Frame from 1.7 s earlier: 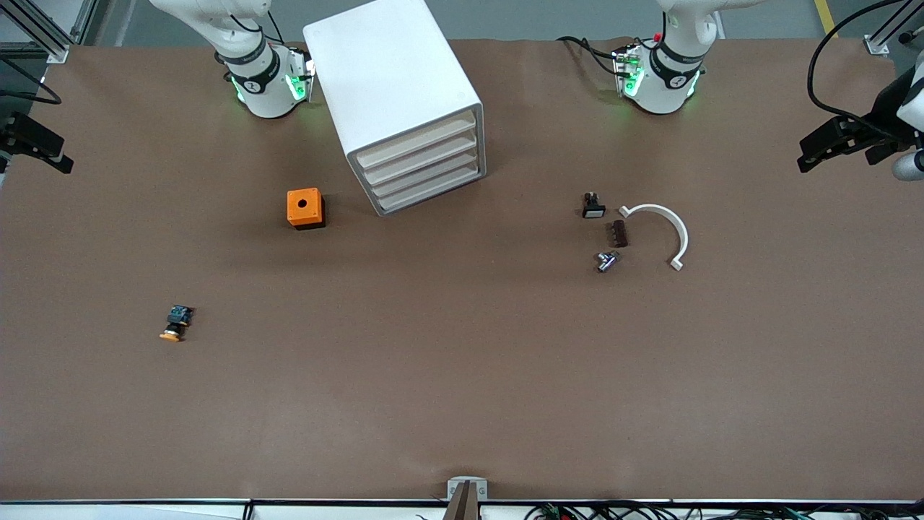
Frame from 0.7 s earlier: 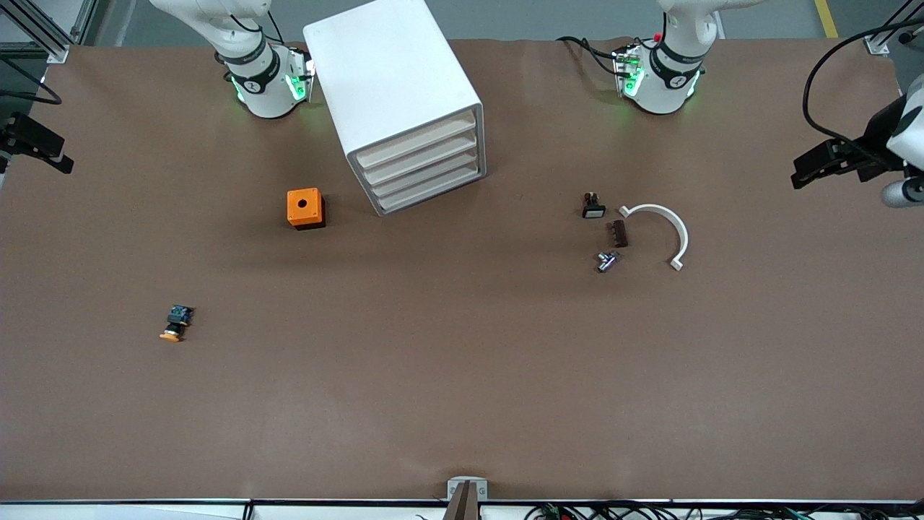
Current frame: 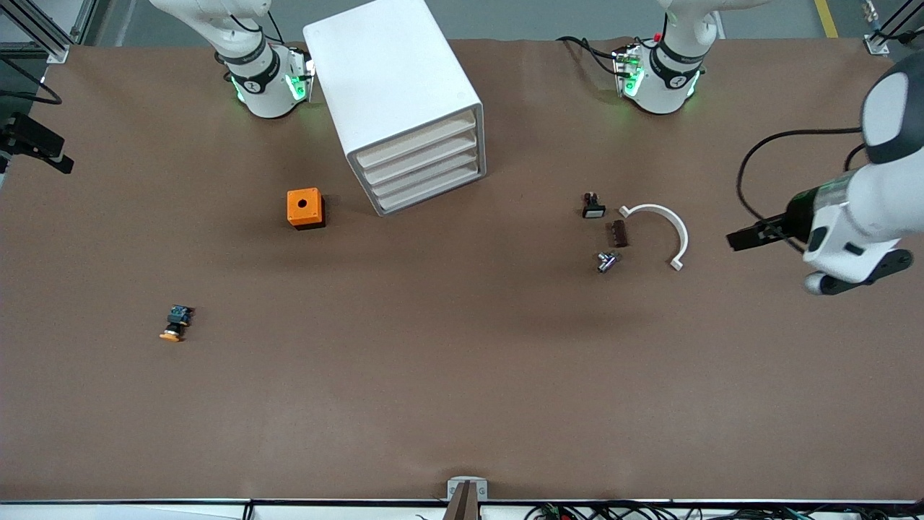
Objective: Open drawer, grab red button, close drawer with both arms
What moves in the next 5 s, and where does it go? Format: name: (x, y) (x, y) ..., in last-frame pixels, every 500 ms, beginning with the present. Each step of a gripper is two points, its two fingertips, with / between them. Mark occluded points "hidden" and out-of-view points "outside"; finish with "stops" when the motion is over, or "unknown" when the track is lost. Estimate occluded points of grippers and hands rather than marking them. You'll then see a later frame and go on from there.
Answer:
white drawer: (407, 131) (407, 131) (407, 131) (407, 131) (407, 131) (407, 131) (407, 131) (407, 131) (421, 156) (436, 184) (437, 190)
robot's left gripper: (730, 241)/(778, 223) (639, 258)/(674, 226) (595, 258)/(618, 217) (559, 251)/(568, 208) (507, 225)/(509, 187) (472, 196)/(467, 169) (449, 171)/(444, 150) (439, 155)/(437, 146) (447, 171)/(445, 167) (477, 216)/(476, 212) (478, 221)/(477, 212)
robot's right gripper: (7, 168)/(69, 168) (6, 168)/(68, 168) (8, 175)/(68, 176) (38, 210)/(94, 210) (48, 222)/(102, 224) (47, 229)/(99, 231) (52, 228)/(103, 235) (77, 225)/(124, 239) (152, 215)/(193, 241) (286, 197)/(320, 230) (375, 185)/(406, 218)

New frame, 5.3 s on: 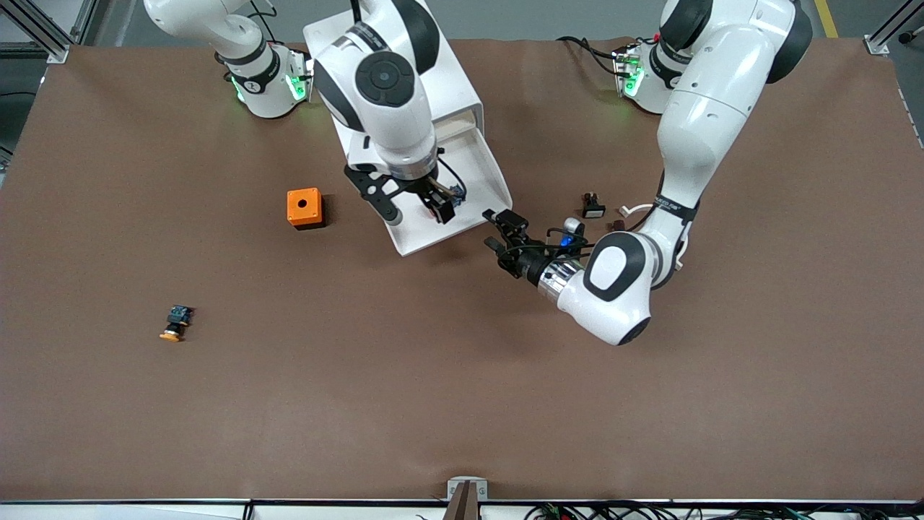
red push button: hidden (448, 201) (448, 201) (448, 201) (445, 201) (441, 202) (321, 267) (264, 294) (206, 320) (215, 319) (218, 319)
robot's left gripper: (485, 236)/(483, 213) (521, 269)/(521, 235) (596, 285)/(597, 244) (632, 287)/(637, 242) (654, 282)/(665, 233) (669, 276)/(690, 230) (672, 265)/(706, 230) (627, 269)/(668, 244) (568, 278)/(611, 266) (522, 270)/(564, 263) (482, 256)/(522, 248)
robot's right gripper: (409, 186)/(438, 217) (432, 180)/(460, 210) (435, 179)/(461, 209) (441, 182)/(467, 212) (449, 192)/(460, 205) (439, 198)/(451, 212) (327, 247)/(344, 259) (244, 297)/(262, 302) (202, 308)/(219, 310) (212, 309)/(228, 311) (213, 311)/(229, 312)

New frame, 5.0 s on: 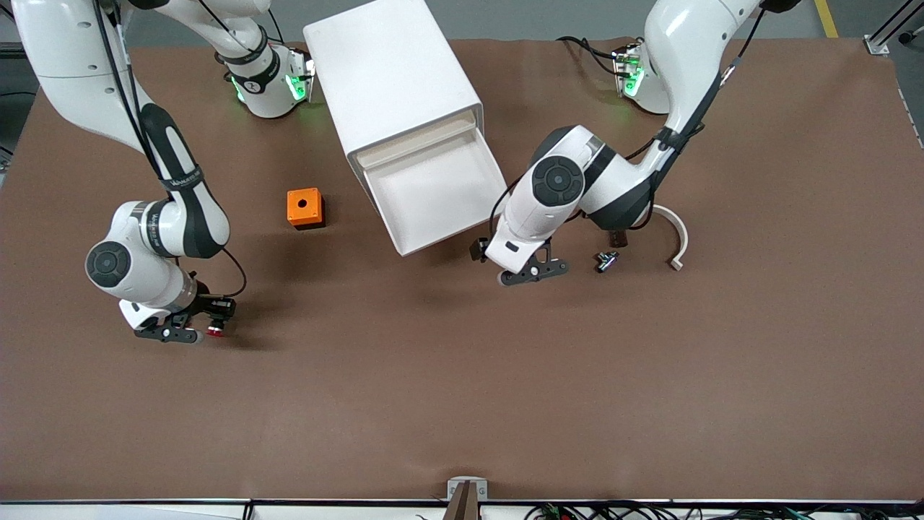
white drawer: (436, 191) (434, 187) (421, 165) (407, 131) stops
robot's left gripper: (481, 258)/(521, 250) (456, 245)/(493, 234) (432, 219)/(467, 205) (412, 187)/(445, 171) (411, 187)/(443, 170) (495, 276)/(523, 246) (601, 296)/(634, 266) (696, 281)/(738, 258) (737, 269)/(785, 251) (752, 265)/(803, 246) (776, 266)/(828, 248)
robot's right gripper: (211, 311)/(229, 313) (199, 311)/(236, 315) (167, 298)/(208, 303) (96, 267)/(146, 271) (42, 230)/(97, 235) (27, 226)/(85, 231) (20, 221)/(77, 226) (21, 198)/(78, 203) (36, 184)/(92, 187) stops

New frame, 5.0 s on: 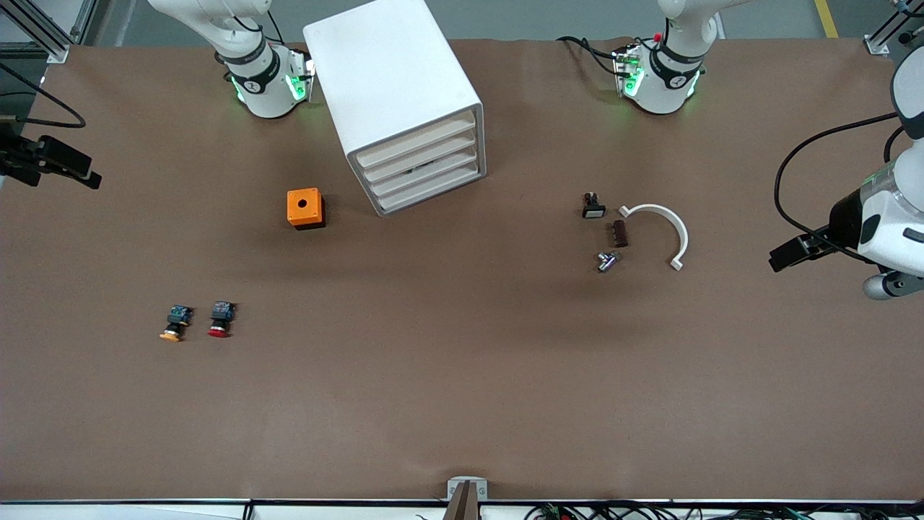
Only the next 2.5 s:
robot's left gripper: (775, 266)/(827, 248) (781, 246)/(836, 231) (788, 220)/(849, 207) (805, 176)/(866, 167) (792, 164)/(854, 157) (792, 164)/(853, 157)

